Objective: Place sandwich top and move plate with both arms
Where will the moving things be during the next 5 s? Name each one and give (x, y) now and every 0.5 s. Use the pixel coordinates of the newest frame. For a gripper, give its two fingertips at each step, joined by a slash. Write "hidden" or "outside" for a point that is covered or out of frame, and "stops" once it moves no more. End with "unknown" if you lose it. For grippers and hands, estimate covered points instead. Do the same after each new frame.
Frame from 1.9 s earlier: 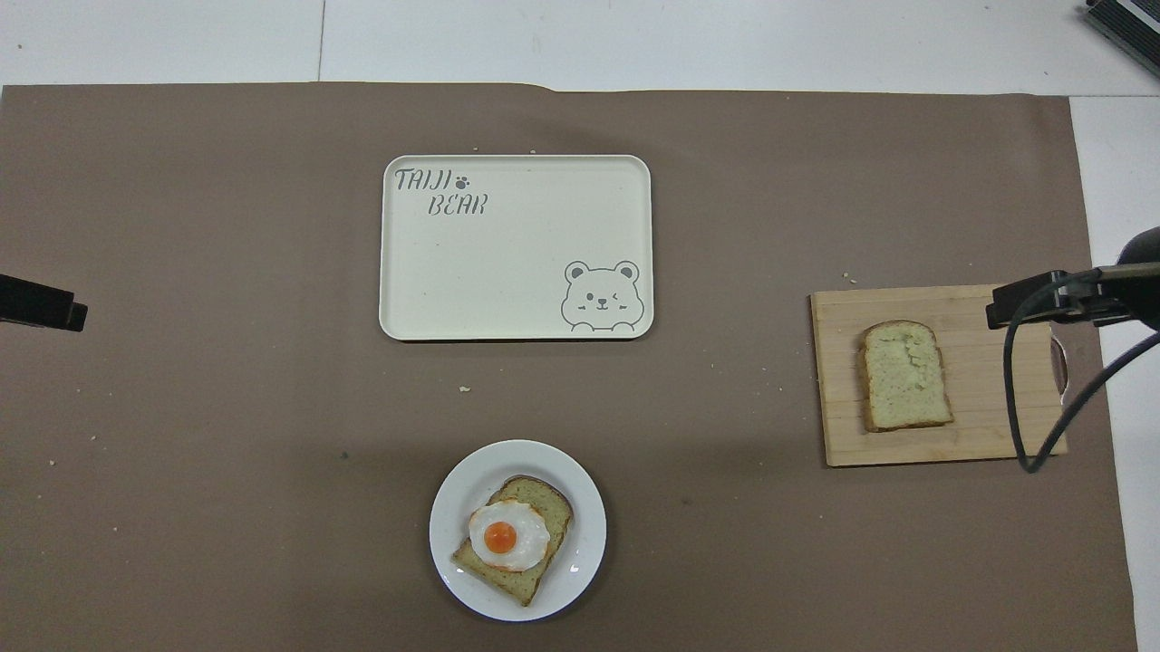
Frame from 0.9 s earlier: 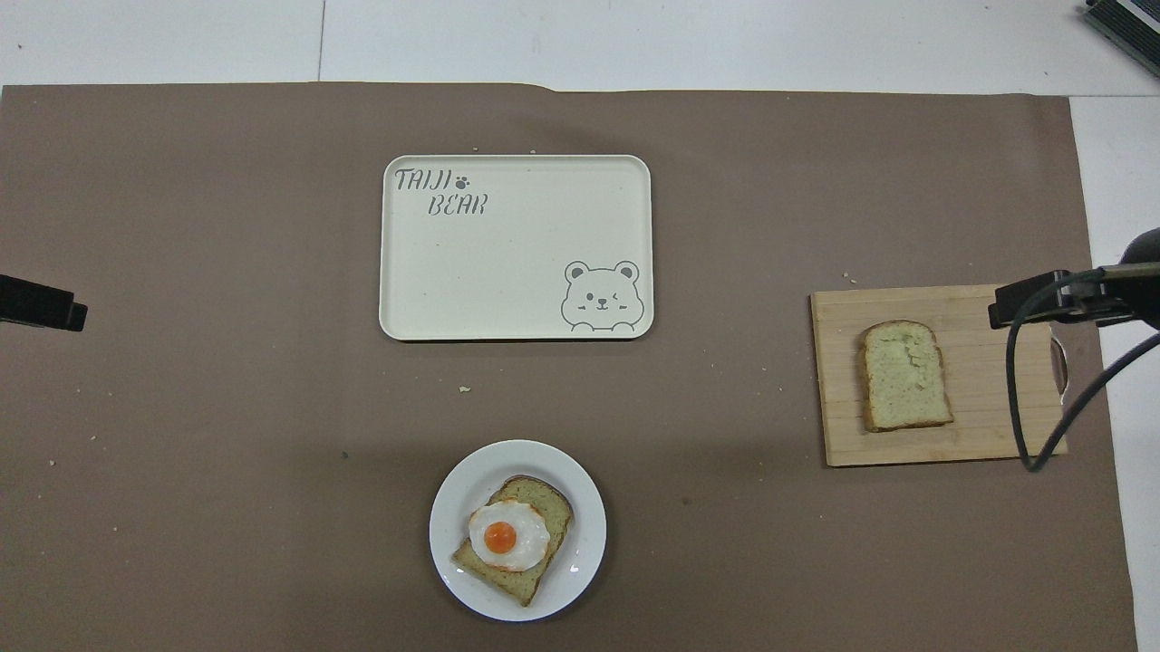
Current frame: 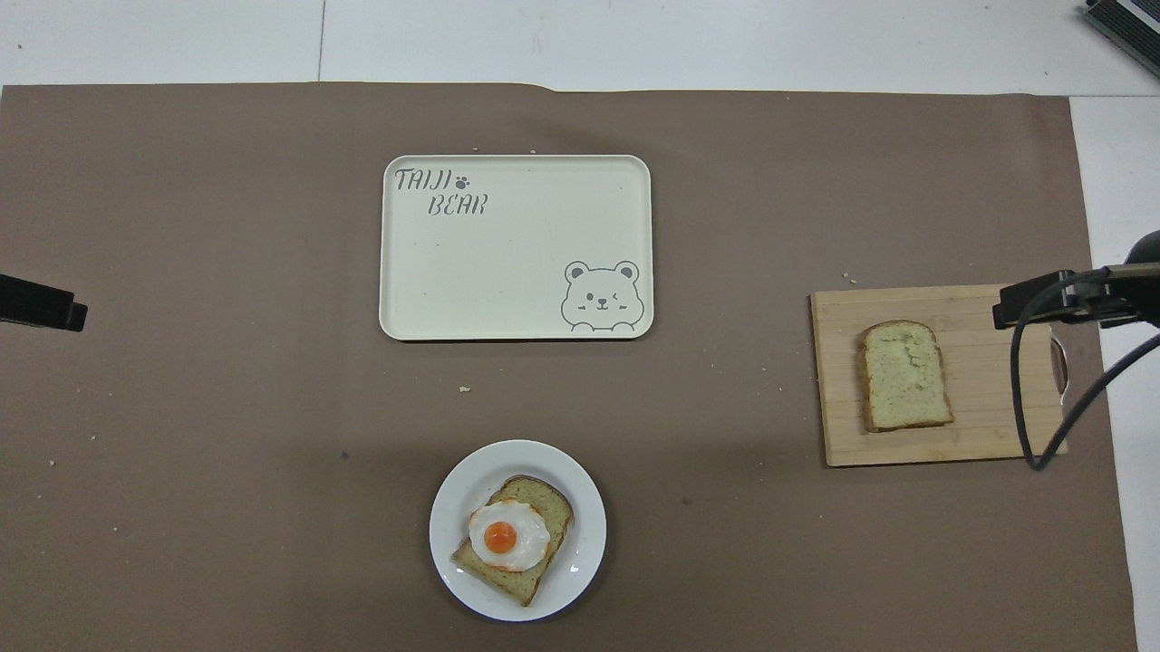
plain bread slice: (904, 375) (904, 375) (904, 375) (904, 375) (904, 375) (904, 375) (903, 375) (901, 357) (877, 339) (755, 339) (640, 355)
robot's left gripper: (72, 316)/outside (72, 316)/outside (72, 316)/outside (72, 316)/outside (72, 316)/outside (72, 316)/outside (72, 316)/outside (73, 322)/outside (78, 337)/outside (92, 342)/outside (101, 345)/outside
robot's right gripper: (1102, 315)/(1000, 317) (1096, 311)/(997, 312) (1068, 333)/(979, 329) (1030, 365)/(955, 357) (993, 368)/(932, 372) (958, 386)/(925, 388) (941, 387)/(935, 388) (947, 364)/(945, 364) (904, 355)/(902, 354) (769, 350)/(767, 350) (660, 378)/(658, 378)

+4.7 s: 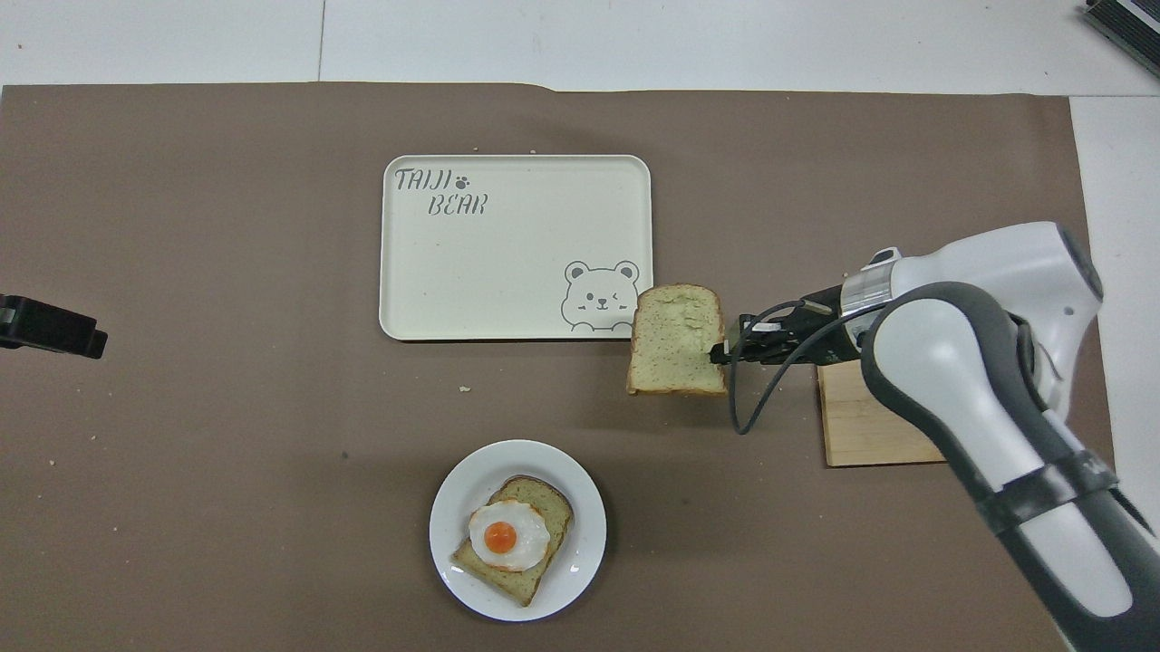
plain bread slice: (676, 340) (617, 364) (548, 457) (525, 513) stops
robot's left gripper: (92, 343)/outside (110, 346)/(7, 331) (103, 350)/(1, 337) (94, 382)/outside (91, 393)/outside (144, 426)/(65, 410) (279, 452)/(224, 439) (352, 476)/(315, 464) (382, 493)/(359, 481) (417, 489)/(399, 481) (456, 507)/(435, 497)
robot's right gripper: (724, 356)/(722, 355) (620, 406)/(617, 405) (566, 504)/(563, 503) (550, 551)/(547, 550) (562, 554)/(539, 536) (598, 546)/(549, 498) (682, 456)/(620, 413) (804, 364)/(727, 345) (979, 320)/(886, 309) (1077, 327)/(978, 306) (1093, 309)/(994, 287)

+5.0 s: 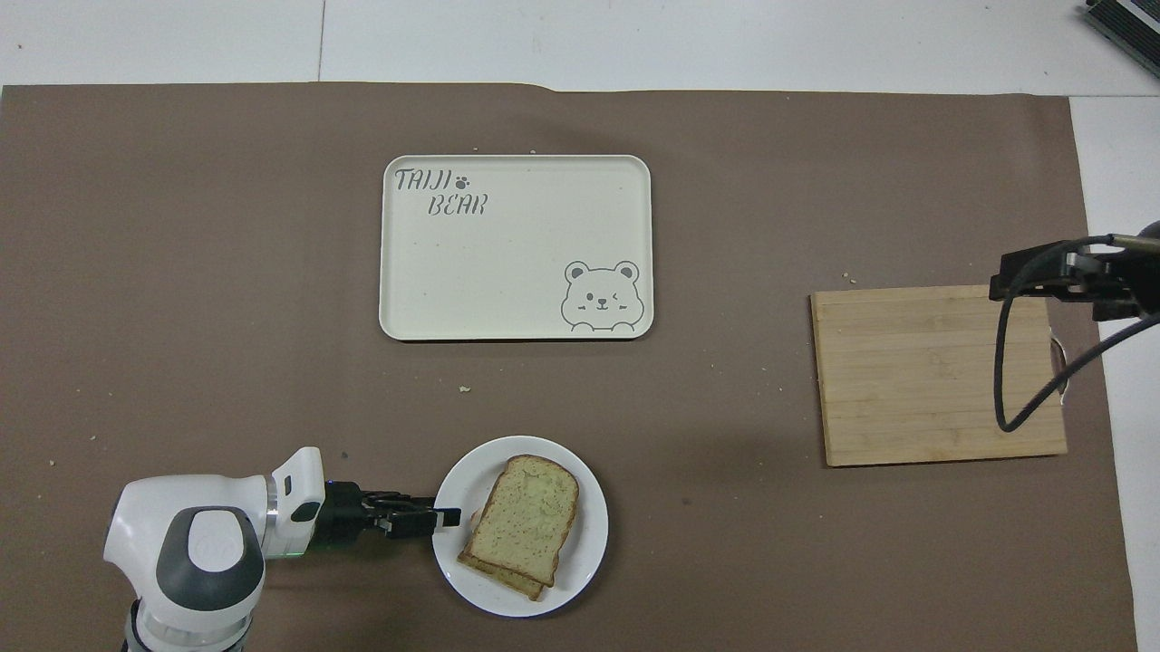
plain bread slice: (524, 520) (527, 519) (510, 488) (473, 413) (501, 269) (519, 206) stops
round white plate: (518, 525) (522, 526) (504, 495) (471, 423) (498, 285) (514, 224) stops
toasted bread slice: (517, 534) (520, 535) (503, 504) (469, 433) (500, 294) (519, 231) stops
robot's left gripper: (456, 509)/(435, 499) (454, 512)/(450, 510) (438, 493)/(437, 493) (382, 396)/(381, 397) (439, 271)/(438, 273) (453, 256)/(452, 258) (456, 248)/(450, 256) (462, 226)/(443, 252) (454, 205)/(432, 237) (391, 188)/(366, 225) (358, 221)/(317, 242)

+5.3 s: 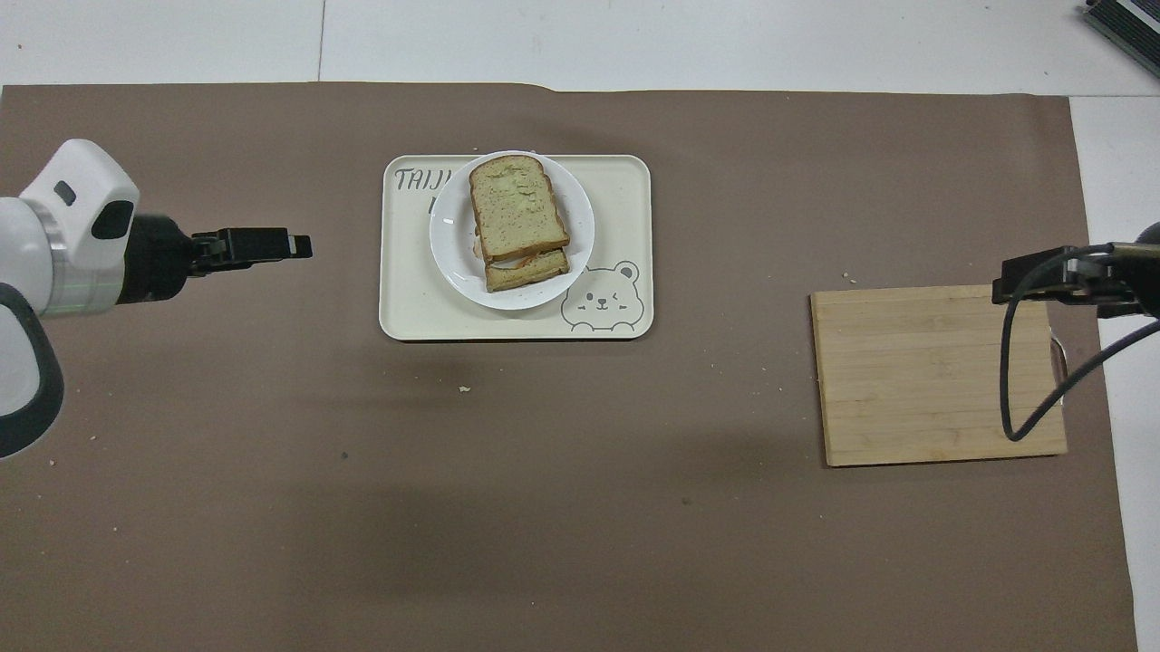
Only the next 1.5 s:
robot's left gripper: (301, 246)/(242, 257) (186, 279)/(95, 270) (81, 308)/outside (53, 320)/outside

